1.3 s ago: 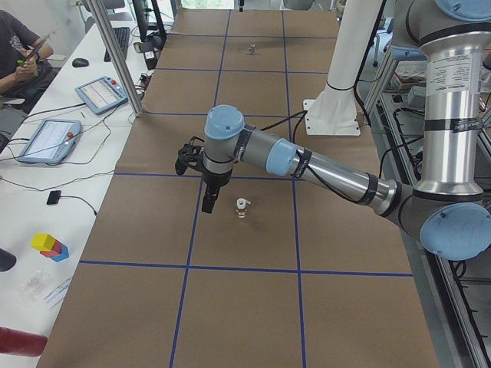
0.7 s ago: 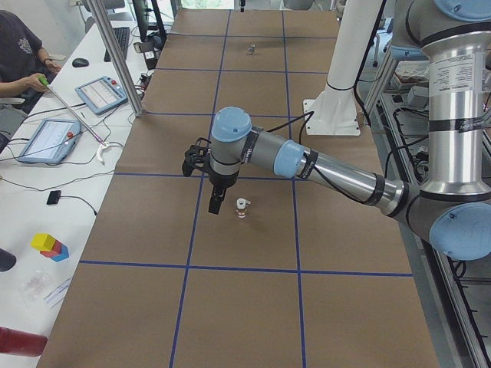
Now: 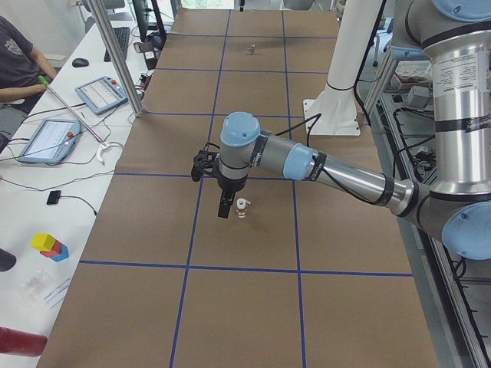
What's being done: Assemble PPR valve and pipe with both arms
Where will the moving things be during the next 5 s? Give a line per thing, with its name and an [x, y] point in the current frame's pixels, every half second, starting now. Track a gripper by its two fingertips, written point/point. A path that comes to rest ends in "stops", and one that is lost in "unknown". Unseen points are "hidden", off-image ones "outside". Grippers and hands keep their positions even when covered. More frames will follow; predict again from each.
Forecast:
white and brass PPR valve: [242, 208] [242, 208] [242, 208] [242, 208] [242, 208] [242, 208] [242, 205] [242, 201] [236, 167] [232, 137] [231, 115]
robot's left gripper: [223, 216]/[231, 192] [230, 210]/[235, 187] [235, 208]/[240, 187] [237, 208]/[243, 189] [237, 211]/[243, 192] [238, 212]/[243, 195] [240, 209]/[242, 202] [241, 197]/[244, 190] [238, 168]/[239, 161] [236, 125]/[237, 119] [232, 101]/[232, 97]
robot's right gripper: [243, 14]/[242, 8] [243, 14]/[242, 8] [243, 19]/[241, 14] [243, 24]/[240, 18] [243, 25]/[240, 19] stops

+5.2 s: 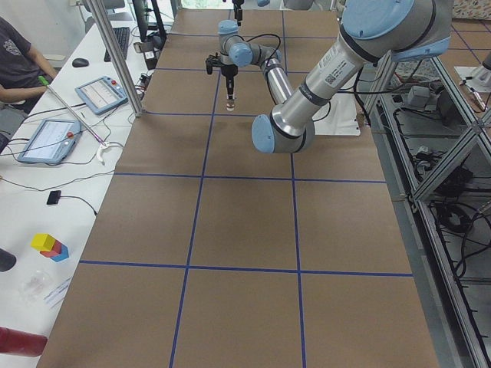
robot's left gripper: [230, 100]/[229, 96] [229, 101]/[229, 97] [228, 104]/[227, 100] [227, 105]/[227, 101] [227, 105]/[227, 101] [227, 105]/[227, 101] [227, 104]/[227, 100] [227, 105]/[227, 100] [226, 100]/[226, 93] [231, 106]/[230, 97] [228, 123]/[227, 112]
robot's right gripper: [240, 28]/[238, 21] [241, 28]/[238, 21] [241, 28]/[238, 21] [241, 28]/[238, 21] [241, 28]/[239, 21] [241, 28]/[238, 21] [241, 28]/[238, 21] [241, 28]/[238, 21] [241, 28]/[239, 21] [243, 32]/[242, 25] [250, 45]/[250, 40]

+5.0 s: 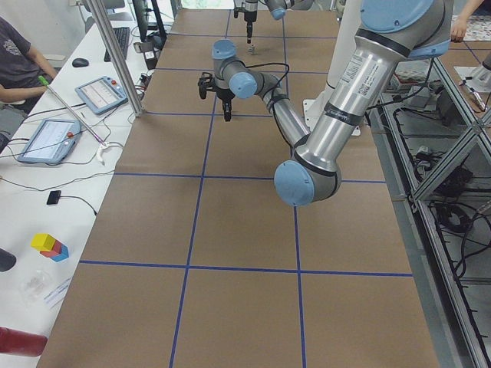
small metal pipe fitting: [252, 49] [252, 49] [252, 49] [249, 49] [241, 48] [233, 48] hidden hidden hidden hidden hidden
robot's left gripper: [228, 122]/[228, 112] [224, 131]/[224, 121] [224, 132]/[224, 121] [224, 131]/[224, 120] [224, 130]/[224, 120] [225, 133]/[225, 123] [224, 147]/[225, 136] [225, 155]/[227, 144] stops
robot's right gripper: [250, 45]/[250, 39] [254, 53]/[254, 47] [256, 53]/[255, 48] [255, 52]/[255, 50] [252, 47]/[252, 45] [238, 48]/[238, 46] [223, 59]/[224, 57] [216, 83]/[218, 81] [223, 94]/[225, 91] [225, 95]/[226, 92] [227, 96]/[229, 94]

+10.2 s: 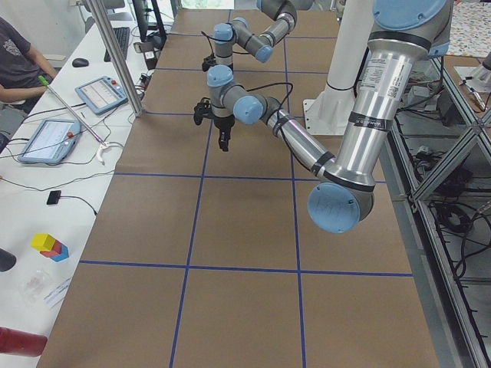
robot's left gripper: [225, 151]/[228, 140] [226, 151]/[228, 140] [226, 151]/[228, 140] [224, 151]/[226, 140] [216, 167]/[222, 149] [215, 190]/[223, 170] [212, 212]/[221, 190] [211, 218]/[221, 195] [211, 224]/[220, 200] [206, 234]/[214, 209] [205, 235]/[212, 208]
robot's right gripper: [226, 100]/[228, 96] [225, 100]/[228, 95] [225, 98]/[230, 90] [228, 78]/[233, 70] [232, 51]/[235, 44] [237, 25]/[238, 18] [242, 15]/[242, 8] [243, 11]/[244, 5] [244, 8]/[245, 3] stops

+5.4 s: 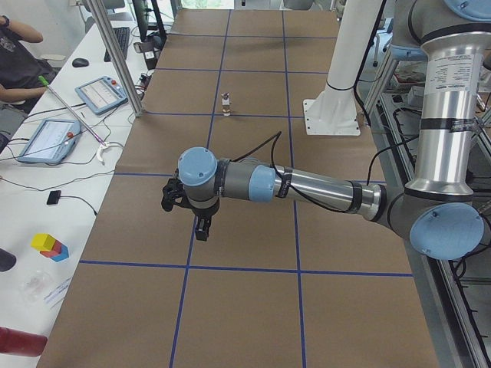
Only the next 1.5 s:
robot's left gripper: [205, 235]/[212, 208] [205, 234]/[212, 208] [205, 232]/[212, 205] [204, 225]/[212, 199]

